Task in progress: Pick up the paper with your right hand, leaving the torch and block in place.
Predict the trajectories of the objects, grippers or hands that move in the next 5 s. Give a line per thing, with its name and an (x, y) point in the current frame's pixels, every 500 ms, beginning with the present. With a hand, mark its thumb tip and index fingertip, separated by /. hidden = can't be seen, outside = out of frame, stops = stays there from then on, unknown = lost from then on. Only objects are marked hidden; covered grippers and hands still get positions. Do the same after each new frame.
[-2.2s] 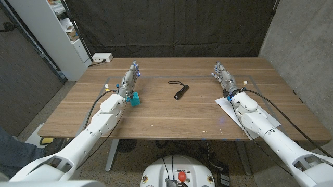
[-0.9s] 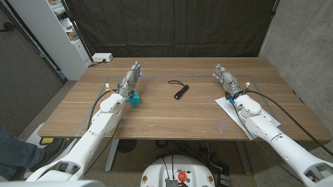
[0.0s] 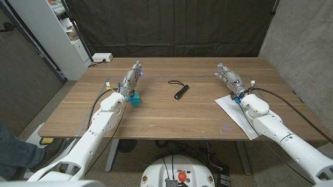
left robot hand: (140, 65)/(138, 61) (142, 65)/(140, 60) (143, 64)/(142, 60) (144, 64)/(143, 60) (144, 64)/(143, 60) (144, 64)/(143, 60) (144, 64)/(143, 60) (145, 64)/(144, 60) stops
right robot hand: (215, 74)/(220, 63) (217, 74)/(222, 64) (219, 74)/(224, 65) (220, 75)/(225, 66) (221, 77)/(225, 67) (221, 78)/(225, 68) (222, 78)/(226, 70) (224, 79)/(227, 71) (226, 81)/(229, 72) (227, 83)/(230, 73) (229, 84)/(231, 75)

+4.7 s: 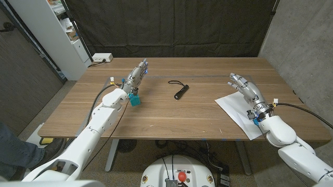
right robot hand: (228, 83)/(231, 74) (229, 84)/(232, 75) (231, 86)/(233, 77) (230, 86)/(232, 79) (230, 87)/(232, 81) (229, 89)/(232, 82) (228, 91)/(232, 82) (227, 93)/(231, 83) (225, 95)/(230, 84) (224, 97)/(229, 86) (224, 99)/(229, 88)

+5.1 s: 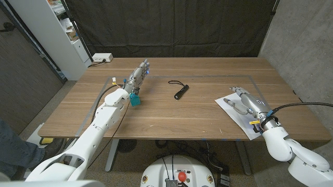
right robot hand: (224, 99)/(229, 88) (224, 102)/(229, 91) (223, 106)/(229, 94) (225, 110)/(228, 97) (226, 113)/(230, 99) (226, 115)/(232, 102) (227, 116)/(233, 104) (228, 116)/(233, 106) (231, 115)/(233, 107) (232, 114)/(234, 108) (234, 113)/(235, 109)

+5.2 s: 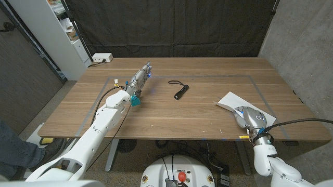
white sheet of paper: (245, 112) (245, 111) (245, 109) (245, 107) (245, 104) (246, 102) (247, 100) (248, 98) (246, 95) (243, 90) (242, 87)
right robot hand: (235, 113)/(235, 109) (235, 111)/(235, 106) (235, 108)/(236, 104) (236, 105)/(236, 101) (236, 102)/(237, 97) (237, 99)/(238, 94) (238, 97)/(239, 91) (239, 94)/(239, 88) (237, 91)/(238, 85) (235, 87)/(236, 80) (234, 83)/(233, 76)

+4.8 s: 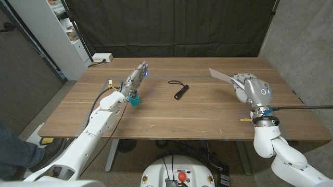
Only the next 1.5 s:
white sheet of paper: (242, 88) (241, 85) (237, 81) (235, 79)
right robot hand: (234, 84)/(234, 77) (233, 81)/(232, 74) (229, 77)/(228, 71) (226, 75)/(225, 68)

